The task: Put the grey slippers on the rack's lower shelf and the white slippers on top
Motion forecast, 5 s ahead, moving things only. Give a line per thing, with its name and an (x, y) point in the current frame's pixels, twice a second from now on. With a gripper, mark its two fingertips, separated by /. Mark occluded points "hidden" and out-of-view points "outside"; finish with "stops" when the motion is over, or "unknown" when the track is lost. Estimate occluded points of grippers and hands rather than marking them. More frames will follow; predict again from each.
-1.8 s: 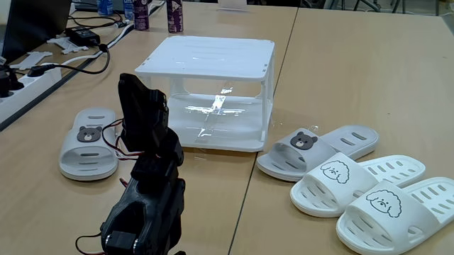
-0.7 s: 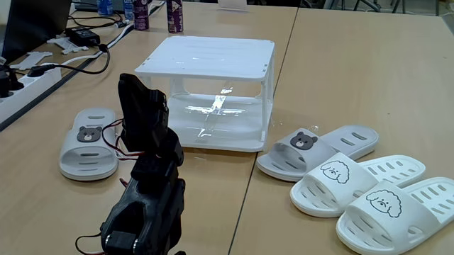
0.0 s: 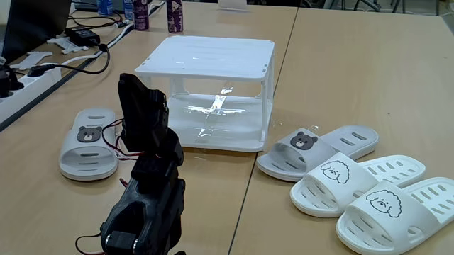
grey bear slipper: (89, 144) (89, 144) (89, 144) (89, 144) (89, 144) (89, 143) (93, 144) (108, 146) (128, 144) (159, 129) (166, 125)
gripper: (125, 77)/(125, 77) (163, 36)/(163, 36) (171, 118)/(171, 118) (89, 154)/(89, 157) (89, 150)/(88, 161) (93, 133)/(92, 145) (83, 121)/(81, 137) (88, 109)/(88, 110) (120, 107)/(120, 108) (159, 109)/(159, 109) (164, 103)/(164, 103)

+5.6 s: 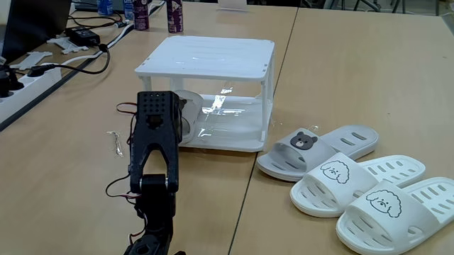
grey bear slipper: (318, 152) (318, 152) (318, 152) (318, 152) (318, 152) (318, 152) (318, 152) (319, 151) (320, 151) (319, 146) (313, 130)
gripper: (171, 93)/(171, 93) (180, 86)/(180, 86) (180, 96)/(177, 111) (178, 98)/(175, 114) (158, 86)/(158, 86) (172, 149)/(172, 150) (266, 150)/(265, 153) (292, 134)/(288, 146) (319, 130)/(315, 141) (322, 123)/(321, 124) (313, 99)/(313, 99)

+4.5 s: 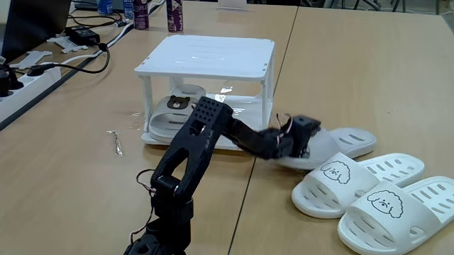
grey bear slipper: (319, 146) (313, 130) (278, 156) (243, 152) (218, 146) (212, 137) (231, 124) (237, 119) stops
gripper: (322, 123)/(321, 124) (313, 99)/(313, 99) (269, 123)/(269, 123) (243, 121)/(243, 121) (198, 119)/(197, 119) (204, 108)/(203, 109) (216, 99)/(216, 99) (222, 99)/(222, 99) (228, 99)/(225, 112) (223, 103)/(218, 120) (222, 113)/(222, 113)

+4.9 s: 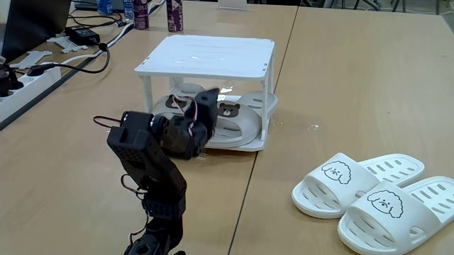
white dog slipper: (356, 184) (356, 184) (356, 184) (357, 184) (369, 179) (331, 133) (281, 78) (231, 23) (173, 19) (173, 32) (184, 46)
gripper: (219, 91)/(219, 91) (264, 171)/(264, 171) (310, 178)/(307, 183) (342, 162)/(338, 175) (360, 155)/(360, 155) (385, 88)/(384, 89) (343, 55)/(343, 56) outside outside (169, 17)/(169, 18) (188, 24)/(186, 33)

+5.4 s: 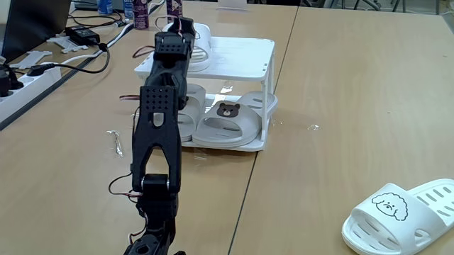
white dog slipper: (406, 217) (406, 217) (406, 217) (406, 217) (406, 217) (410, 215) (415, 214) (427, 202) (428, 144) (391, 70) (316, 34)
gripper: (188, 31)/(185, 45) (186, 25)/(182, 42) (230, 40)/(230, 40) (244, 136)/(244, 136) (318, 207)/(318, 207) (361, 211)/(357, 223) (402, 206)/(396, 217) (429, 182)/(429, 183) (441, 122)/(440, 123) (398, 40)/(398, 41) (292, 4)/(292, 5)

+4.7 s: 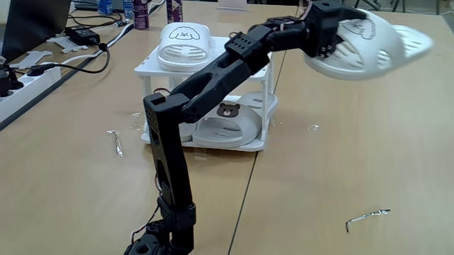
white dog slipper: (367, 45) (281, 26) (247, 35) (240, 44) (234, 49) (231, 53) (233, 52) stops
gripper: (361, 19)/(361, 20) outside (253, 15)/(253, 15) (239, 28)/(239, 29) (234, 40)/(230, 52) (228, 49)/(224, 62) (227, 41)/(223, 54) (235, 38)/(232, 51) (227, 24)/(223, 37) outside (193, 17)/(193, 17)

